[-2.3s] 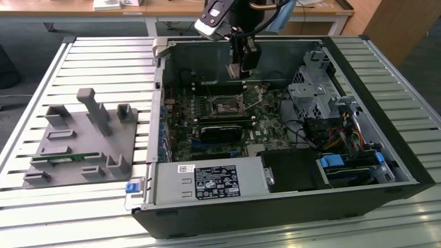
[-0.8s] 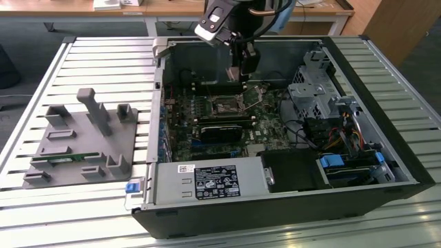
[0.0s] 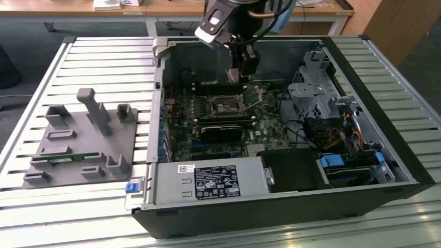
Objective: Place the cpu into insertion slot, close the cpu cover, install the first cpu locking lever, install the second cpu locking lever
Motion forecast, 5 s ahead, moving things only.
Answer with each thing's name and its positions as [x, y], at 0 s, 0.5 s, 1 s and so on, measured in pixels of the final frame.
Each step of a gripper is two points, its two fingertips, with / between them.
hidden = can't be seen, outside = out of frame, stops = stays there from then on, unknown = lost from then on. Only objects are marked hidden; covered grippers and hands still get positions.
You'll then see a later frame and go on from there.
silver CPU chip: [237, 75] [237, 76] [237, 77] [237, 78] [237, 79] [236, 80] [236, 81] stops
gripper: [242, 86]/[236, 74] [242, 87]/[236, 75] [241, 88]/[236, 76] [241, 89]/[236, 77] [241, 90]/[236, 78] [241, 91]/[236, 79] [241, 92]/[235, 80] [241, 93]/[235, 80] stops

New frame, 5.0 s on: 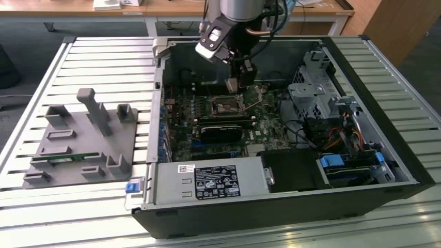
silver CPU chip: [236, 85] [236, 87] [236, 89] [235, 90] [235, 91] [235, 92] [234, 94] [233, 94] [232, 94] stops
gripper: [240, 96]/[235, 83] [240, 97]/[235, 85] [239, 100]/[235, 88] [239, 102]/[235, 90] [239, 105]/[235, 93] [238, 105]/[235, 93] [237, 105]/[235, 93] [236, 105]/[233, 94] [234, 105]/[232, 93] stops

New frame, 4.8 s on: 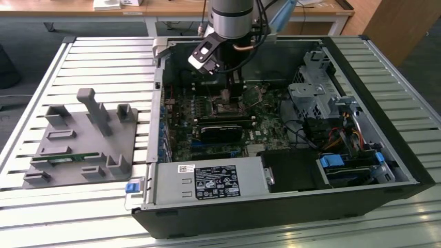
silver CPU chip: [230, 95] [229, 97] [228, 98] [228, 99] [228, 101] [228, 102] stops
gripper: [232, 106]/[230, 94] [230, 108]/[228, 96] [229, 109]/[227, 97] [229, 110]/[227, 99] [229, 112]/[227, 100] [229, 113]/[227, 101] stops

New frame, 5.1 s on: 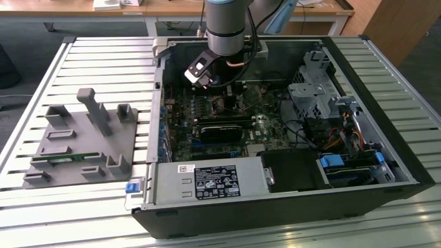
gripper: [227, 115]/[226, 103] [227, 115]/[226, 104] [227, 116]/[225, 104] [227, 116]/[225, 104] [227, 116]/[225, 104] [227, 116]/[225, 103] [227, 116]/[225, 103] [228, 115]/[226, 101] [227, 112]/[226, 103] [227, 108]/[227, 105] [227, 106]/[227, 106]

